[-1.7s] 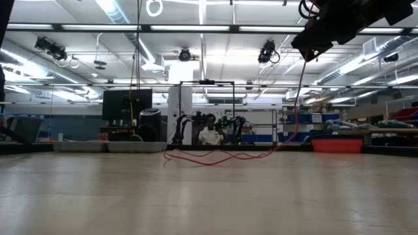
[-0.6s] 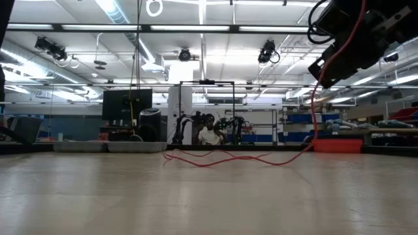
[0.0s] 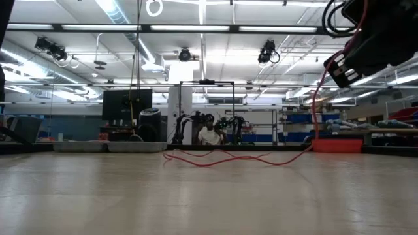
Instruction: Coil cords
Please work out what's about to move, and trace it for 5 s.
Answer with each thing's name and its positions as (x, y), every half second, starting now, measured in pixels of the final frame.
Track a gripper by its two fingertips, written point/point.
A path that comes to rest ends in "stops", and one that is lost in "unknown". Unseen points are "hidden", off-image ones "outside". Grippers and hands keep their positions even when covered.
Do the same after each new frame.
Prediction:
red cord: (291, 150) (292, 150) (292, 150) (290, 150) (288, 150) (283, 148) (276, 142) (273, 138) stops
black spool: hidden hidden hidden hidden hidden hidden hidden (335, 21) (332, 53) (332, 57) (319, 63)
robot's left gripper: outside outside outside outside outside outside outside (324, 5)/(324, 5) (316, 53)/(316, 53) (315, 59)/(315, 59) (307, 67)/(307, 67)
robot's right gripper: (351, 63)/(347, 65) (358, 43)/(350, 48) (363, 51)/(356, 55) (365, 38)/(357, 43) (357, 42)/(356, 42) (302, 64)/(302, 64) (290, 57)/(290, 57) (285, 56)/(285, 56) (295, 55)/(295, 55) (298, 53)/(298, 53) (314, 41)/(314, 41)

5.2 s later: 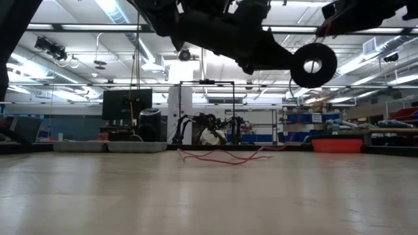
red cord: (274, 136) (263, 130) (251, 124) (238, 118) (223, 114) (210, 111) (202, 111) (219, 104) (222, 108) (284, 131) (297, 137)
black spool: (313, 65) (300, 71) (286, 77) (268, 83) (238, 88) (235, 71) (250, 33) (272, 3) (266, 8) (260, 18) (261, 20)
robot's left gripper: (302, 65)/(302, 65) (286, 70)/(286, 70) (272, 68)/(272, 68) (256, 71)/(256, 71) (220, 79)/(220, 79) (220, 58)/(220, 58) (230, 25)/(230, 25) outside (251, 1)/(251, 1) (247, 13)/(247, 13) (247, 15)/(247, 15)
robot's right gripper: (319, 35)/(319, 35) (319, 35)/(319, 35) (325, 39)/(325, 39) (336, 56)/(336, 56) (358, 55)/(358, 55) (345, 73)/(344, 73) (302, 68)/(300, 69) (271, 53)/(268, 56) (311, 40)/(303, 44) outside (316, 31)/(310, 35)

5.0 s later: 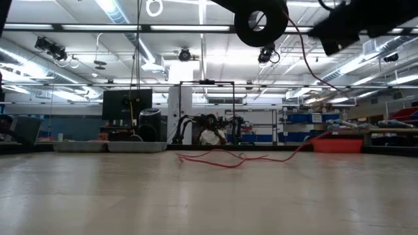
red cord: (297, 137) (297, 137) (299, 136) (300, 135) (299, 134) (298, 135) (302, 138) (306, 140) (309, 142) (312, 142) (307, 141)
black spool: (261, 20) (263, 19) (269, 13) hidden hidden hidden hidden hidden hidden hidden hidden
robot's left gripper: (247, 15)/(247, 15) (249, 13)/(249, 13) (253, 9)/(253, 9) outside outside outside outside outside outside outside outside
robot's right gripper: (316, 31)/(310, 35) (316, 53)/(311, 55) (307, 52)/(303, 54) (311, 50)/(310, 50) (297, 35)/(297, 35) (311, 53)/(303, 55) (325, 95)/(319, 96) (336, 85)/(329, 86) (348, 99)/(342, 101) (367, 123)/(359, 124) (362, 115)/(357, 116)

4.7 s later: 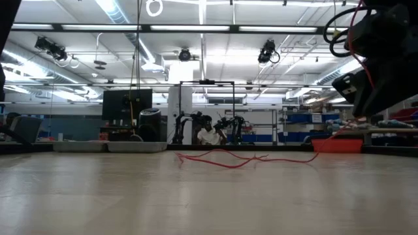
red cord: (313, 142) (303, 140) (292, 138) (281, 136) (269, 134) (265, 134) (251, 124) (241, 114) (235, 103) (239, 100) (257, 110)
black spool: hidden hidden hidden hidden (325, 64) (311, 86) (285, 87) (270, 73) (264, 48) (260, 33) hidden
robot's left gripper: outside outside outside outside (315, 29)/(315, 29) (297, 77)/(297, 77) (273, 81)/(273, 81) (251, 72)/(251, 72) (249, 32)/(249, 32) (243, 29)/(243, 29) outside
robot's right gripper: (364, 114)/(356, 115) (361, 117)/(360, 117) (332, 94)/(332, 94) (299, 86)/(299, 86) (291, 61)/(291, 61) (305, 69)/(305, 69) (321, 67)/(321, 67) (334, 66)/(334, 66) (338, 71)/(338, 71) (356, 76)/(353, 78) (318, 63)/(316, 65)

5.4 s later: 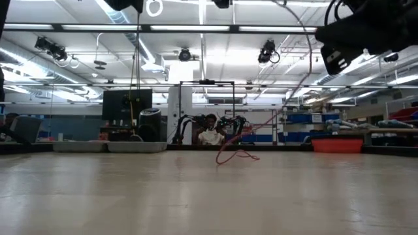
red cord: (271, 117) (279, 113) (285, 114) (287, 116) (287, 116) (286, 118) (285, 120) (296, 127) (320, 140) (320, 137) (318, 137)
robot's right gripper: (321, 33)/(318, 36) (299, 29)/(296, 32) (293, 41)/(290, 45) (306, 24)/(294, 37) (311, 20)/(299, 34) (304, 37)/(296, 47) (295, 55)/(295, 55) (321, 122)/(321, 122) (385, 154)/(382, 156) (361, 77)/(356, 82) (339, 1)/(329, 10)

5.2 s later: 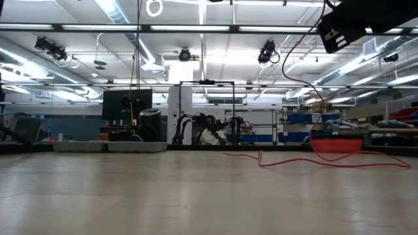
red cord: (317, 137) (315, 137) (315, 137) (313, 137) (315, 137) (312, 137) (315, 137) (315, 137) (312, 137) (306, 137) (300, 137)
robot's right gripper: (335, 15)/(325, 22) (327, 1)/(317, 7) (319, 7)/(311, 11) (316, 20)/(308, 22) (318, 23)/(310, 26) (301, 38)/(295, 39) (311, 45)/(305, 46) (298, 46)/(293, 46) (292, 44)/(292, 44) (274, 48)/(274, 48) (270, 31)/(270, 31)

